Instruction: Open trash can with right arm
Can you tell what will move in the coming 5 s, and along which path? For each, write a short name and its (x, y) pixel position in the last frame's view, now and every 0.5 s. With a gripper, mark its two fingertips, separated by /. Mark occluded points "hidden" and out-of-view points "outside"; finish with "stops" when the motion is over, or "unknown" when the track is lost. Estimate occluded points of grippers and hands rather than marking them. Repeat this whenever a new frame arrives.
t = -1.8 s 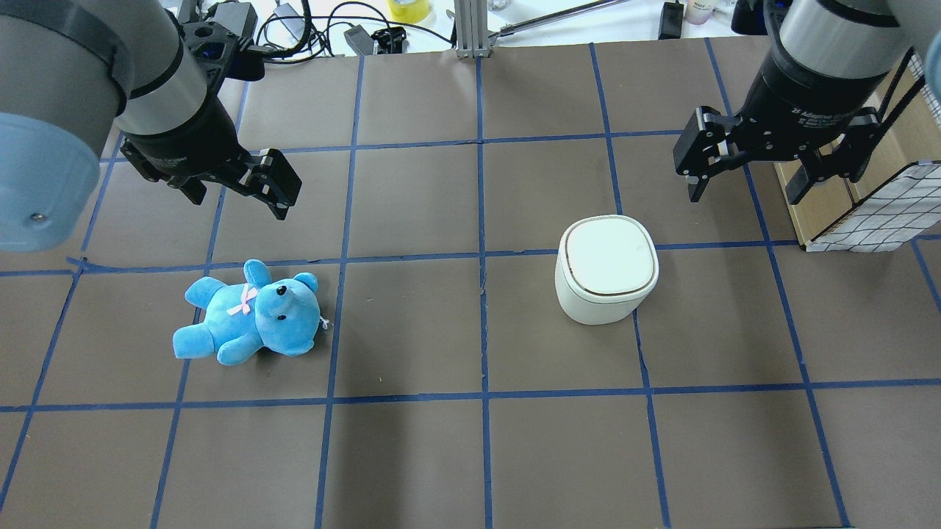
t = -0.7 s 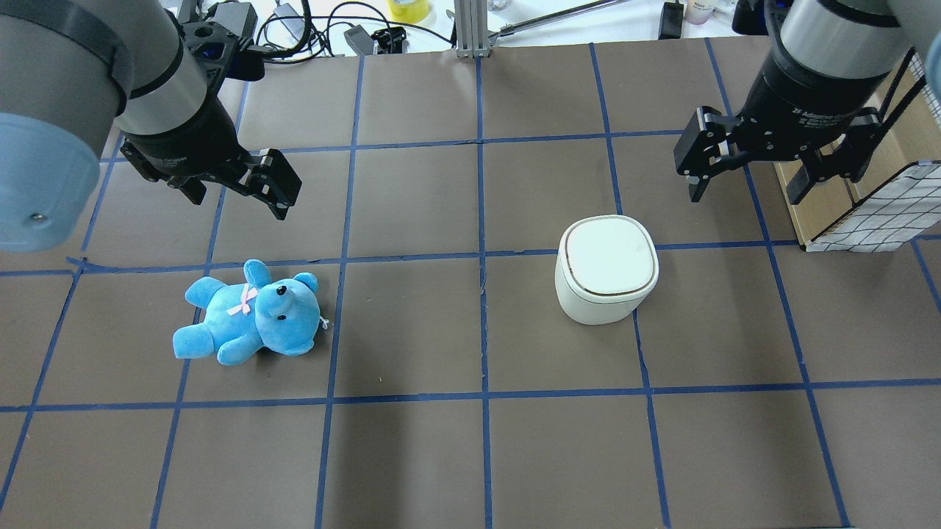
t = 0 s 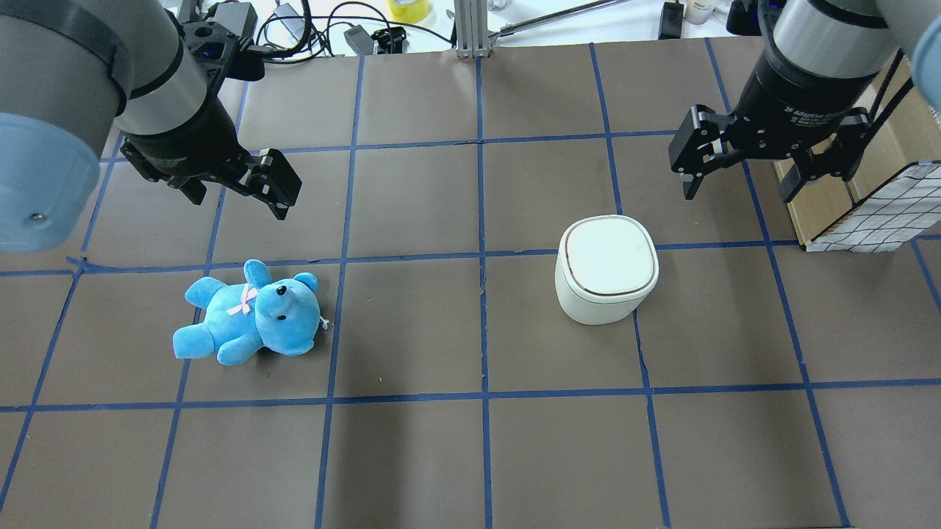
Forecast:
robot's right gripper: (691, 193)/(781, 197) (693, 195)/(783, 198) (690, 196)/(779, 199) (686, 195)/(775, 198) (685, 194)/(774, 197) (684, 194)/(773, 197) (684, 189)/(755, 192) (702, 199)/(713, 199) (691, 205)/(692, 205) (663, 226)/(664, 226) (649, 237)/(650, 237)

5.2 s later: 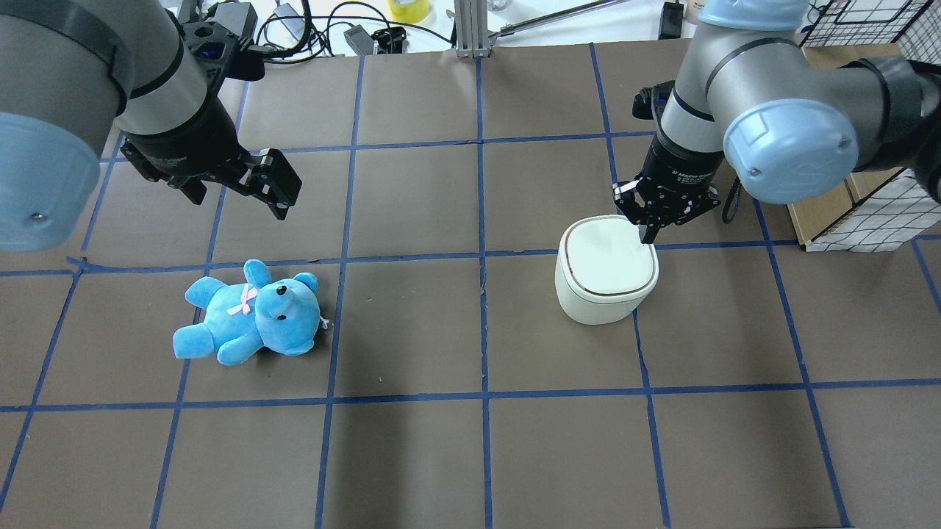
robot's right gripper: (647, 240)/(647, 240) (643, 250)/(643, 250) (641, 254)/(642, 254) (641, 255)/(641, 255) (640, 256)/(641, 256) (641, 254)/(641, 254) (643, 221)/(656, 221) (636, 176)/(698, 177) (661, 173)/(740, 173) (652, 173)/(733, 175) (652, 177)/(733, 179)

